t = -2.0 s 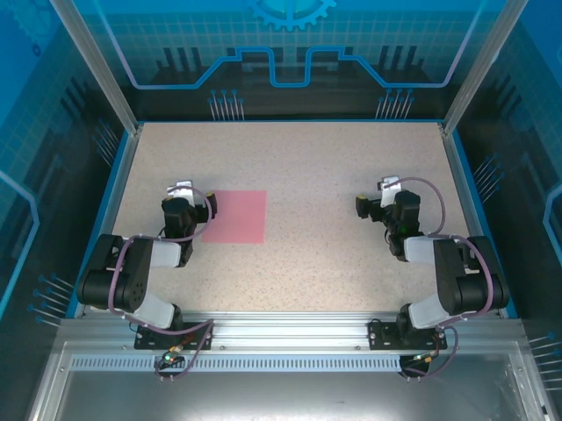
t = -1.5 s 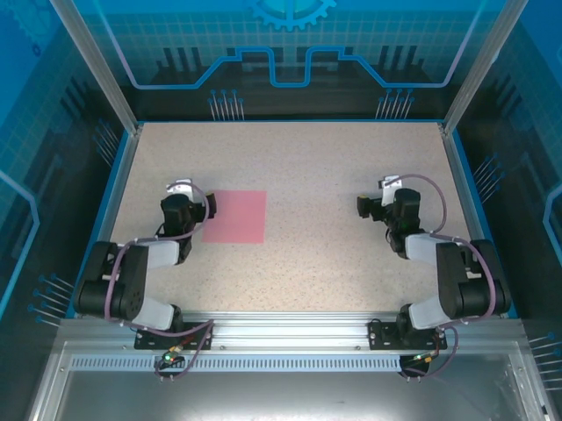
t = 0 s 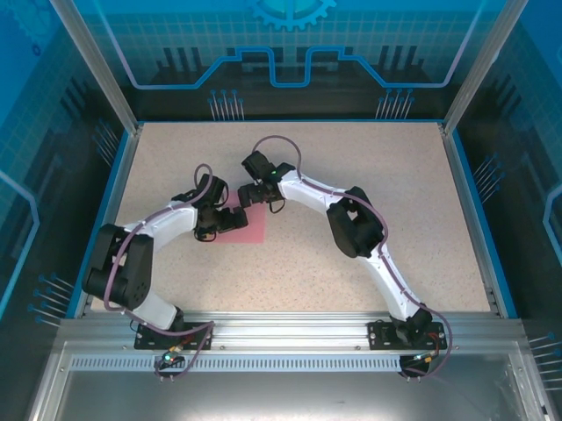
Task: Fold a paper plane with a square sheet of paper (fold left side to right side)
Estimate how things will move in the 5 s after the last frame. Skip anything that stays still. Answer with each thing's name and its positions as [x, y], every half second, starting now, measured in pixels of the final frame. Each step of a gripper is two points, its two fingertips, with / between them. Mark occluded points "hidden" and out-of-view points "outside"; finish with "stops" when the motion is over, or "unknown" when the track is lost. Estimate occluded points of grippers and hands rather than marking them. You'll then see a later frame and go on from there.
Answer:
pink paper sheet: [234, 216] [235, 215] [235, 215] [235, 215] [244, 211] [261, 198] [294, 177] [296, 185] [295, 187] [292, 216] [291, 224]
robot's left gripper: [213, 231]/[241, 223] [214, 234]/[241, 225] [215, 233]/[242, 224] [216, 234]/[243, 225] [214, 231]/[242, 222] [210, 209]/[237, 202] [235, 183]/[255, 184] [260, 178]/[268, 181] [267, 182]/[267, 182] [267, 212]/[268, 212] [268, 219]/[269, 219]
robot's right gripper: [247, 201]/[272, 195] [247, 205]/[269, 200] [246, 207]/[265, 203] [245, 208]/[260, 205] [245, 216]/[249, 216] [270, 198]/[273, 198] [317, 175]/[318, 174] [319, 187]/[319, 186] [319, 188]/[323, 185] [331, 196]/[355, 196] [310, 216]/[321, 219]

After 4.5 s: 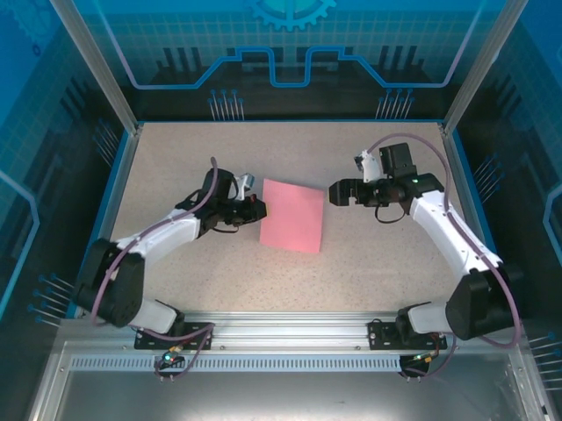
pink paper sheet: [292, 216] [291, 224] [290, 227] [294, 228] [298, 228] stops
robot's left gripper: [267, 212]/[268, 212] [268, 219]/[269, 219] [266, 223]/[272, 221] [278, 220]/[291, 216] [287, 220]/[297, 218] [291, 219]/[298, 218] [276, 223]/[291, 220] [277, 228]/[293, 225] [279, 231]/[295, 229] stops
robot's right gripper: [330, 196]/[355, 196] [310, 216]/[321, 219] [303, 219]/[313, 222] [301, 220]/[311, 223] [300, 207]/[310, 212] [294, 207]/[299, 210] [302, 213]/[304, 214] [304, 214]/[309, 216] [320, 211]/[334, 215] [324, 221]/[337, 224] [325, 222]/[337, 226]

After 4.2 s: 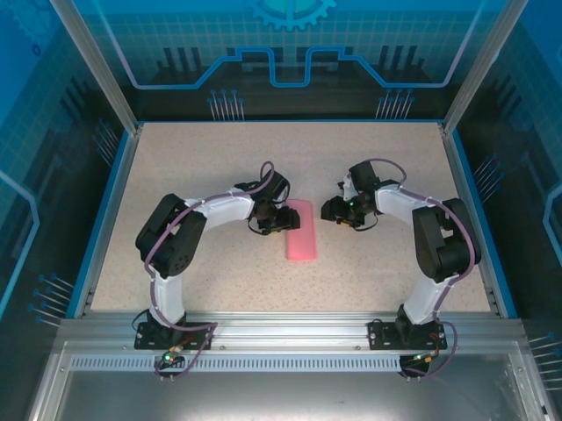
robot's right gripper: [323, 218]/[337, 222] [325, 222]/[337, 226] [325, 222]/[337, 226] [325, 222]/[337, 226] [325, 222]/[337, 226] [325, 222]/[337, 226] [325, 222]/[337, 226] [324, 222]/[336, 225] [322, 223]/[334, 226] [320, 225]/[327, 227] [311, 228]/[313, 228]

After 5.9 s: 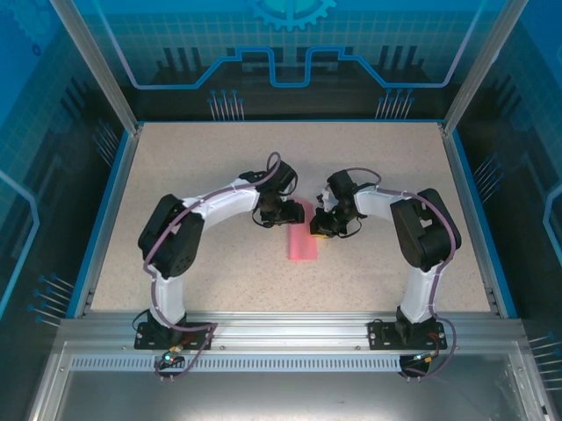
robot's left gripper: [280, 224]/[298, 222] [294, 226]/[306, 224] [290, 234]/[301, 233] [287, 237]/[298, 235] [287, 237]/[299, 235] [286, 236]/[299, 235] [290, 233]/[302, 231] [289, 244]/[300, 243] [288, 250]/[298, 251] [294, 258]/[303, 260] [297, 268]/[307, 270]
robot's right gripper: [312, 235]/[314, 236] [312, 235]/[314, 235] [312, 235]/[314, 236] [310, 233]/[312, 233] [300, 216]/[302, 217] [303, 223]/[305, 223] stops

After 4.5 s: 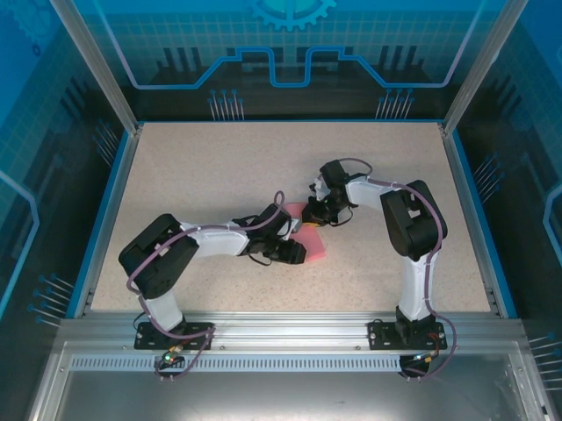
robot's left gripper: [294, 258]/[303, 260] [297, 267]/[307, 270] [292, 246]/[301, 247] [296, 250]/[305, 250] [297, 249]/[305, 250] [297, 249]/[305, 250] [299, 243]/[308, 243] [294, 238]/[305, 238] [289, 226]/[300, 224] [284, 209]/[297, 206] [270, 190]/[283, 186]
robot's right gripper: [304, 224]/[306, 224] [304, 224]/[306, 224] [303, 224]/[306, 224] [302, 223]/[305, 224] [311, 217]/[315, 218] [317, 247]/[319, 247] stops

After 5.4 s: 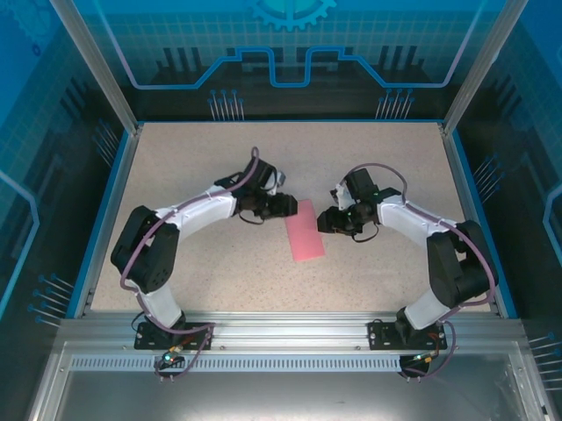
robot's left gripper: [282, 213]/[294, 211] [288, 232]/[301, 230] [288, 233]/[300, 230] [284, 232]/[297, 230] [300, 242]/[316, 250] [303, 244]/[320, 258] [306, 243]/[323, 259] [304, 243]/[317, 256] [308, 247]/[315, 254] [311, 250]/[313, 252] [310, 247]/[311, 247]
robot's right gripper: [319, 229]/[331, 231] [319, 232]/[331, 235] [312, 215]/[323, 218] [309, 219]/[312, 220] [312, 223]/[313, 224] [311, 220]/[312, 221] [311, 220]/[312, 221] [311, 221]/[312, 222] [311, 221]/[313, 222] [311, 220]/[313, 221] [315, 200]/[326, 205]

